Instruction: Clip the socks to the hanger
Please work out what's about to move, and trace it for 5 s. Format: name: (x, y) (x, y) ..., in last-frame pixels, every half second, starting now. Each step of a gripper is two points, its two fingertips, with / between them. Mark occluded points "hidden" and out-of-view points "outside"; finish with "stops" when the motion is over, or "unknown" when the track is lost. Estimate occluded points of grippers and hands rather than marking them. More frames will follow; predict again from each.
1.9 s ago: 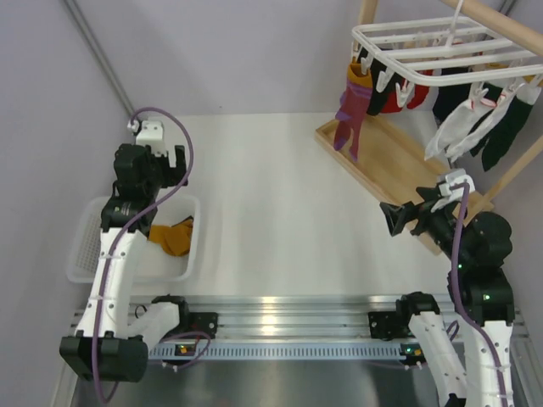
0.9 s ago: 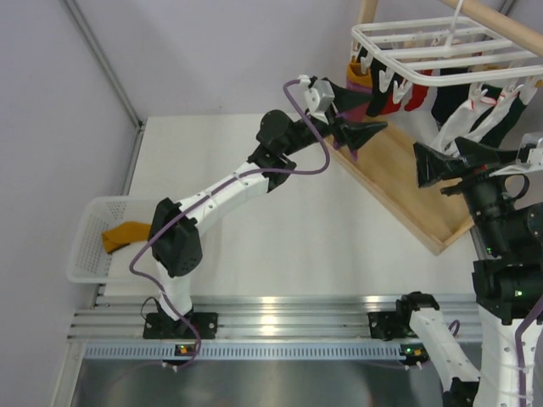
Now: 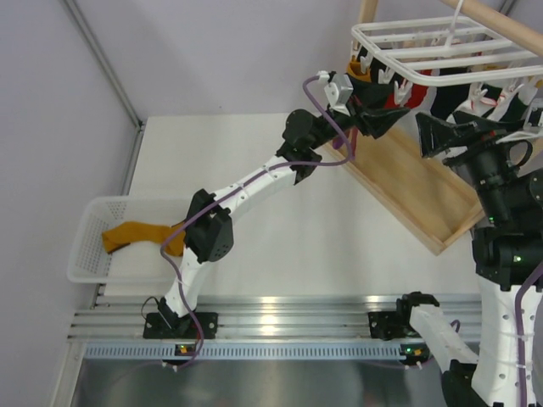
robot's left gripper: (397, 86)/(408, 107) (400, 88)/(405, 98) (403, 95)/(406, 100) (405, 98)/(407, 104) (404, 98)/(406, 103) (405, 99)/(407, 104) (404, 96)/(408, 108) (367, 121)/(374, 144) (157, 146)/(175, 157) (128, 221)/(142, 227) (108, 246)/(122, 248)
robot's right gripper: (422, 110)/(456, 110) (409, 98)/(437, 99) (393, 85)/(421, 82) (394, 88)/(421, 86) (387, 90)/(410, 87) (394, 87)/(414, 86) (404, 81)/(405, 81) (404, 79)/(405, 79) stops

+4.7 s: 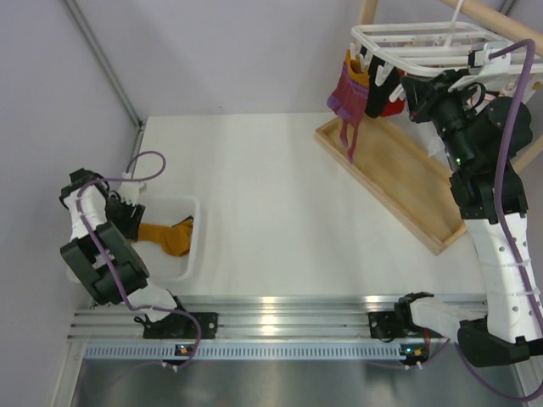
mustard sock with striped cuff: (139, 234) (139, 234) (139, 234) (145, 233) (154, 232) (158, 231) (158, 231) (158, 231) (157, 230) (156, 219) (191, 182)
robot's left gripper: (122, 235)/(137, 240) (107, 242)/(122, 242) (118, 240)/(124, 240) (137, 225)/(137, 225) (163, 241)/(171, 244) (133, 233)/(145, 233) (119, 239)/(128, 235) (128, 239)/(137, 234) (136, 233)/(139, 232) (119, 205)/(119, 205) (183, 152)/(183, 152)

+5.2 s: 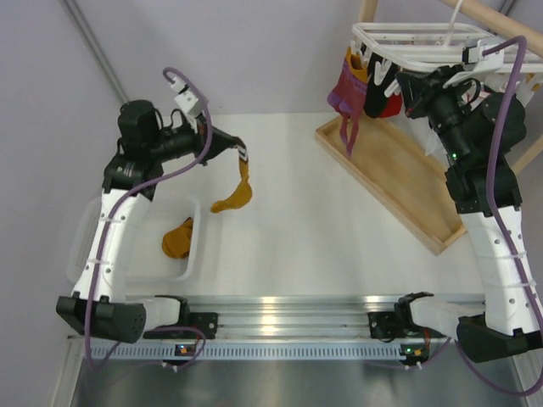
mustard sock with striped cuff: (238, 187) (316, 162) (364, 145) (373, 140) (375, 138) (376, 138) (376, 141) (380, 141) (387, 143) (389, 146) (388, 148)
robot's left gripper: (236, 140)/(236, 140) (336, 106)/(336, 106) (368, 104)/(368, 104) (379, 98)/(379, 98) (381, 91)/(381, 91) (384, 90)/(384, 90) (384, 91)/(384, 91) (376, 83)/(384, 96) (357, 62)/(370, 75) (374, 76)/(385, 90) (382, 77)/(392, 92)
robot's right gripper: (402, 72)/(402, 72) (399, 72)/(399, 72) (395, 74)/(395, 73) (394, 73)/(395, 73) (394, 77)/(395, 77) (395, 78)/(396, 78) (381, 91)/(399, 84) (392, 87)/(398, 85) (405, 88)/(412, 87) (405, 92)/(411, 90) (404, 94)/(411, 92)

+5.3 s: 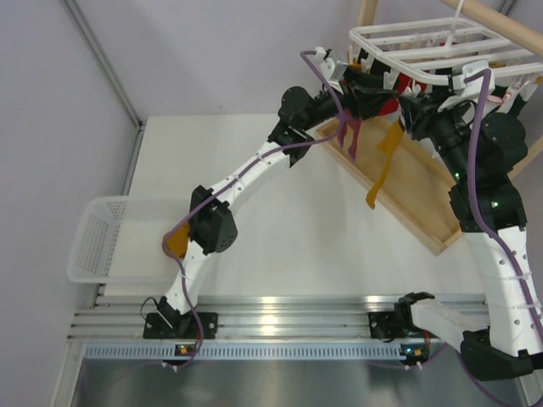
mustard sock with striped cuff: (388, 148) (392, 147) (389, 146) (385, 149) (384, 148) (405, 178) (405, 167) (402, 156) (398, 150) (397, 140) (388, 132)
white plastic clip hanger: (450, 54) (450, 53) (448, 53) (450, 51) (447, 46) (445, 44) (445, 49) (445, 53) (444, 54) (441, 54) (439, 55)
robot's left gripper: (389, 79)/(396, 91) (389, 90)/(391, 94) (383, 88)/(386, 92) (384, 91)/(387, 95) (385, 94)/(387, 99) (388, 99)/(390, 103) (390, 93)/(392, 98) stops
robot's right gripper: (404, 95)/(411, 93) (418, 91)/(425, 90) (410, 105)/(427, 102) (377, 90)/(389, 88) (382, 86)/(402, 89) (388, 84)/(410, 88) (392, 80)/(410, 83) (372, 90)/(388, 90) (383, 104)/(402, 108) (386, 80)/(404, 84) (387, 75)/(399, 77)

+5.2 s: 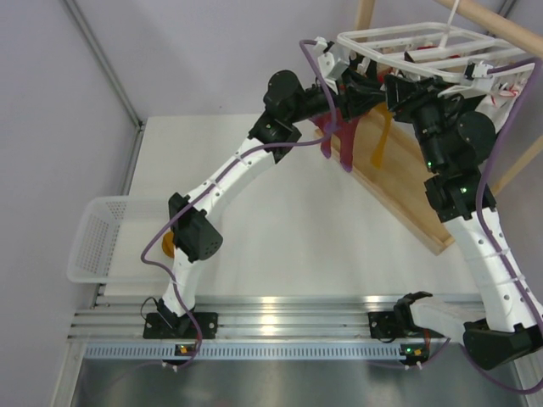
mustard sock with striped cuff: (384, 128) (393, 132) (393, 135) (397, 136) (396, 135) (391, 132) stops
mustard sock with striped cuff: (177, 240) (177, 240) (177, 240) (177, 240) (177, 240) (178, 240) (178, 240) (164, 227) (155, 222) (169, 249) (173, 257)
robot's left gripper: (390, 90)/(391, 94) (374, 103)/(379, 123) (344, 104)/(351, 122) (275, 104)/(288, 123) (145, 174)/(162, 185) (163, 237)/(173, 250) (162, 231)/(173, 241) (164, 230)/(164, 230) (148, 218)/(148, 218) (166, 246)/(169, 256) (156, 220)/(165, 227)
robot's right gripper: (390, 74)/(396, 75) (398, 67)/(403, 68) (398, 68)/(402, 70) (402, 69)/(405, 72) (401, 70)/(404, 73) (396, 71)/(400, 73) (394, 71)/(398, 73) stops

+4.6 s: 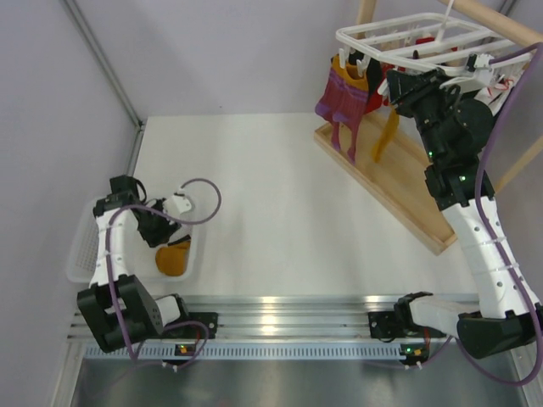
mustard sock with striped cuff: (173, 257) (173, 257) (175, 257) (167, 245) (172, 257) (174, 256) (174, 256) (175, 248) (191, 185) (287, 146) (348, 137)
robot's left gripper: (161, 230)/(168, 241) (165, 230)/(175, 236) (184, 239)/(191, 244) (166, 217)/(166, 217) (182, 233)/(186, 238) (164, 220)/(174, 226) (169, 234)/(179, 239) (174, 231)/(174, 231) (182, 160)/(182, 160) (285, 113)/(285, 113) (355, 100)/(355, 100)

